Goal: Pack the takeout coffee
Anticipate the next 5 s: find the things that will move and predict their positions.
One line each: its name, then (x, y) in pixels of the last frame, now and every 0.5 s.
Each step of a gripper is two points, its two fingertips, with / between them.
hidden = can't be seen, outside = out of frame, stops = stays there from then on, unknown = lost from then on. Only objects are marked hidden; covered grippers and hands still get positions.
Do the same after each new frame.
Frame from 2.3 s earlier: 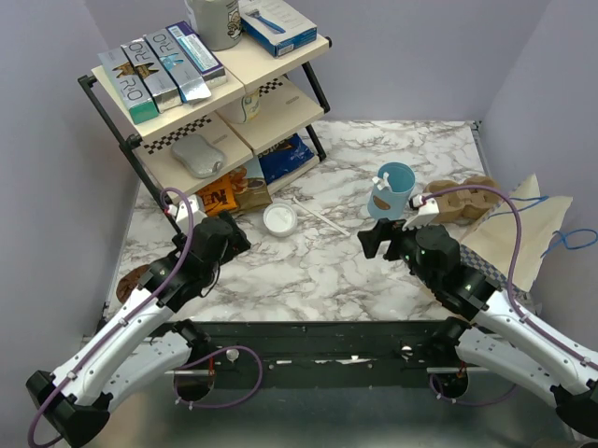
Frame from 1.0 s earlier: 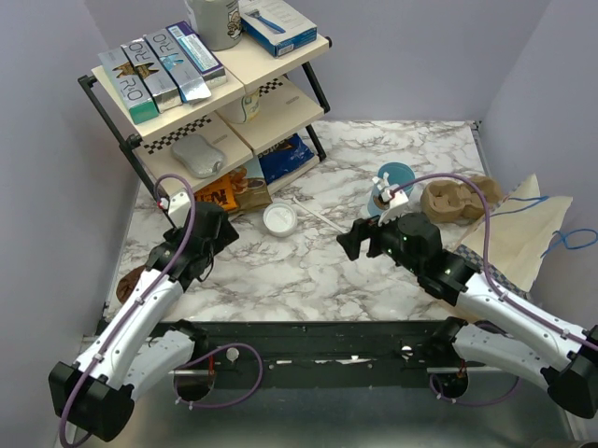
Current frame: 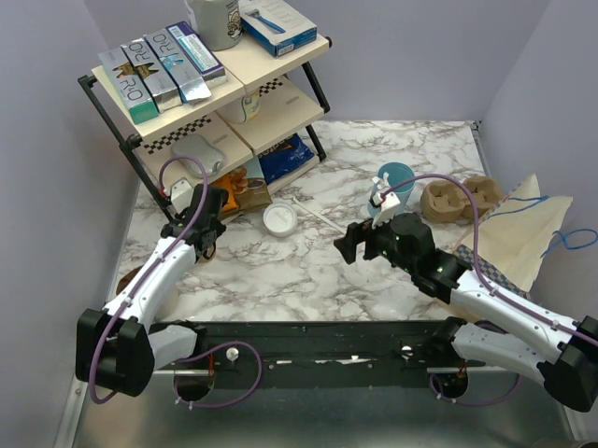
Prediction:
brown paper cup (outer): (203, 249) (203, 250) (205, 248) (225, 249) (253, 261) (261, 263) (258, 261) stops
brown paper cup (inner): hidden hidden hidden (229, 248) (248, 258) (256, 260) (255, 255) (252, 239) (250, 231) hidden hidden
robot's left gripper: (205, 232)/(213, 226) (210, 230)/(212, 228) (209, 230)/(209, 230) (217, 228)/(217, 228) (256, 244)/(256, 244) (263, 246)/(263, 246) (265, 243)/(265, 243) (262, 233)/(262, 233) (271, 215)/(271, 215) (341, 252)/(341, 252) (343, 260)/(343, 260)
robot's right gripper: (335, 241)/(361, 229) (336, 241)/(362, 229) (336, 241)/(362, 229) (312, 245)/(333, 232) (265, 255)/(285, 252) (265, 259)/(284, 258) (270, 259)/(288, 260) (272, 257)/(293, 258) (311, 231)/(335, 237) (382, 231)/(406, 240) (384, 239)/(411, 248)

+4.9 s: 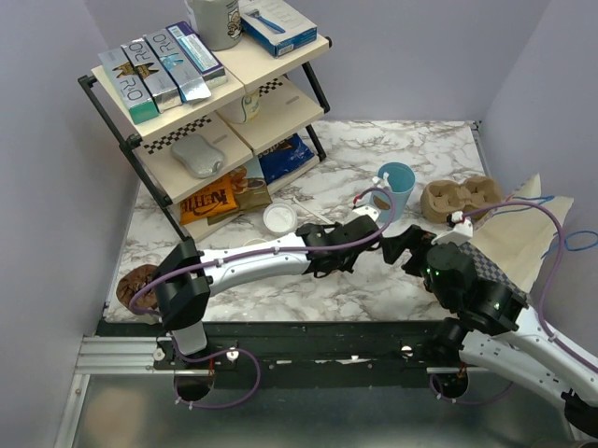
silver-grey sponge: (198, 155) (198, 155) (198, 155) (198, 155) (194, 158) (188, 162) (189, 162) (189, 163) (189, 168) stops
robot's left gripper: (345, 257)/(345, 257) (332, 260)/(351, 272) (281, 217)/(313, 221) (247, 222)/(276, 215) (250, 220)/(276, 211) (255, 220)/(280, 211) (255, 220)/(280, 211) (255, 220)/(280, 211) (254, 215)/(279, 205) (253, 214)/(278, 204) (275, 226)/(286, 221)
robot's right gripper: (383, 239)/(411, 248) (385, 235)/(413, 244) (344, 224)/(375, 223) (291, 207)/(309, 204) (287, 205)/(296, 203) (290, 211)/(296, 209) (291, 211)/(295, 210) (292, 211)/(292, 211) (293, 206)/(293, 206) (301, 206)/(301, 206) (299, 220)/(299, 220)

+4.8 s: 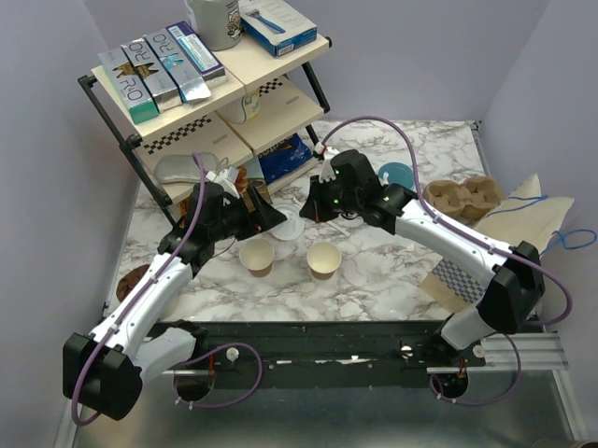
white plastic lid: (286, 224) (287, 232) (289, 239) (289, 242) (286, 241) (290, 243) (317, 257) (330, 255) stops
robot's left gripper: (266, 223)/(285, 215) (281, 225)/(283, 224) (287, 235)/(288, 233) (283, 238)/(284, 236) (282, 238)/(283, 236) (277, 244)/(287, 221) (275, 235)/(290, 221) (293, 248)/(311, 238) (300, 256)/(320, 247) (301, 255)/(322, 246) (304, 258)/(326, 250)
robot's right gripper: (301, 214)/(301, 214) (299, 225)/(299, 225) (317, 252)/(323, 225) (306, 267)/(303, 238) (290, 260)/(288, 244) (290, 247)/(290, 244) (322, 260)/(324, 258) (330, 251)/(332, 251) (329, 250)/(332, 250) (331, 248)/(339, 249) (336, 249)/(345, 250)

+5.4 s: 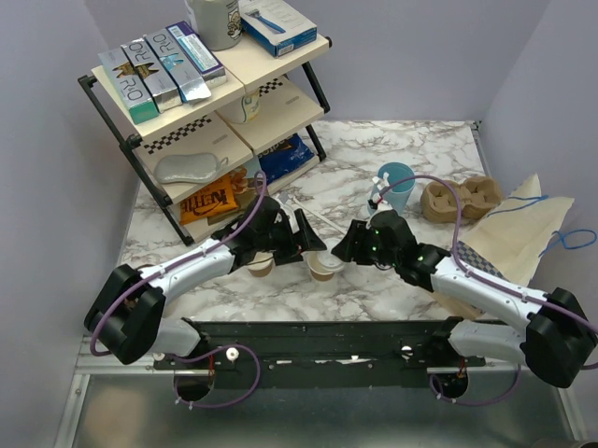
robot's left gripper: (304, 256)/(325, 246) (307, 258)/(326, 249) (309, 259)/(325, 251) (309, 260)/(321, 254) (308, 260)/(320, 254) (308, 262)/(316, 259) (309, 260)/(315, 257) (309, 255)/(314, 253) (311, 255)/(315, 253) (312, 253)/(316, 251) (308, 256)/(321, 249)
robot's right gripper: (333, 250)/(346, 252) (329, 253)/(344, 254) (327, 257)/(342, 257) (327, 259)/(343, 259) (329, 260)/(342, 260) (327, 265)/(338, 265) (330, 260)/(338, 259) (330, 255)/(338, 254) (333, 251)/(340, 251) (334, 245)/(339, 244) (334, 245)/(342, 245)

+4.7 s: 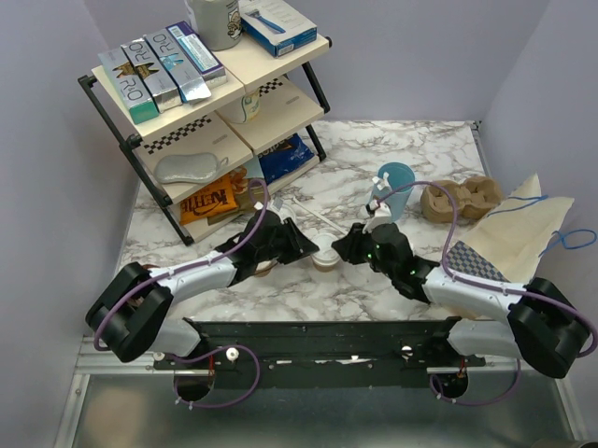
brown paper cup (inner): (325, 253) (325, 255) (321, 256) (320, 257) (320, 255) (321, 253) (321, 251) (321, 249) (322, 224) (324, 190) (322, 187)
white plastic lid: (325, 249) (325, 251) (321, 253) (320, 253) (320, 251) (321, 249) (321, 247) (321, 245) (322, 220) (324, 184) (321, 182)
robot's left gripper: (311, 252)/(318, 249) (304, 259)/(322, 252) (298, 264)/(322, 256) (298, 259)/(322, 252) (298, 254)/(314, 247) (308, 247)/(312, 245) (309, 246)/(314, 243) (301, 251)/(322, 239) (284, 243)/(307, 233) (270, 244)/(294, 234) (265, 246)/(289, 235)
robot's right gripper: (334, 244)/(339, 243) (333, 245)/(345, 245) (330, 242)/(346, 242) (327, 247)/(344, 248) (323, 253)/(339, 255) (324, 252)/(334, 255) (326, 249)/(336, 252) (326, 247)/(336, 250) (326, 229)/(336, 232) (328, 186)/(338, 190) (324, 186)/(334, 190)

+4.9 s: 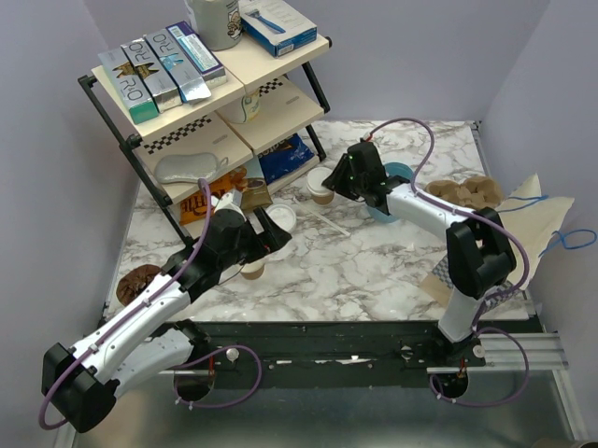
robot's left gripper: (265, 246)/(289, 235) (264, 247)/(289, 237) (263, 248)/(287, 238) (263, 246)/(288, 237) (261, 244)/(287, 239) (260, 243)/(287, 239) (254, 242)/(282, 238) stops
robot's right gripper: (325, 184)/(335, 188) (324, 186)/(337, 192) (324, 177)/(342, 183) (346, 138)/(377, 138) (448, 136)/(483, 146) (432, 179)/(457, 178) (425, 194)/(440, 193) (426, 196)/(436, 196) stops

